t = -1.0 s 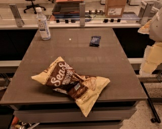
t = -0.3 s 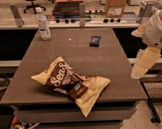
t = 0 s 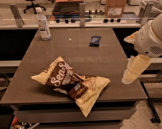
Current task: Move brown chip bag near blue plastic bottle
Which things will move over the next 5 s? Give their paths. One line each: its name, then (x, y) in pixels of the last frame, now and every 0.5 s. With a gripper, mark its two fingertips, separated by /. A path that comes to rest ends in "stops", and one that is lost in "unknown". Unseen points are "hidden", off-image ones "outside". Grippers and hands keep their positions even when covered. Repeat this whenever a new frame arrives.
brown chip bag: (73, 84) (73, 84) (73, 84) (73, 84) (73, 84) (73, 84) (74, 82) (75, 79) (75, 77) (75, 76) (74, 75)
robot gripper with yellow fingers: (125, 82)/(125, 40) (112, 89)/(115, 49) (100, 94)/(105, 56) (92, 96)/(99, 58) (85, 98)/(94, 58) (75, 97)/(88, 59) (72, 94)/(85, 62) (73, 91)/(84, 66) (73, 87)/(83, 70) (74, 85)/(81, 73) (75, 83)/(79, 76)

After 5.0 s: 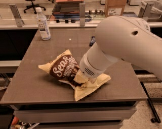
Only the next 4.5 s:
brown chip bag: (74, 75) (74, 69) (75, 58) (73, 45) (71, 35) (65, 34) (63, 29) (62, 25) (61, 24) (64, 38)
robot gripper with yellow fingers: (75, 83)/(79, 76) (76, 75)/(79, 69) (76, 62)/(79, 56) (75, 48)/(78, 43) (72, 39)/(75, 35) (68, 39)/(71, 34) (65, 34)/(68, 30) (64, 30)/(66, 26) (63, 30)/(66, 26) (61, 32)/(70, 23)

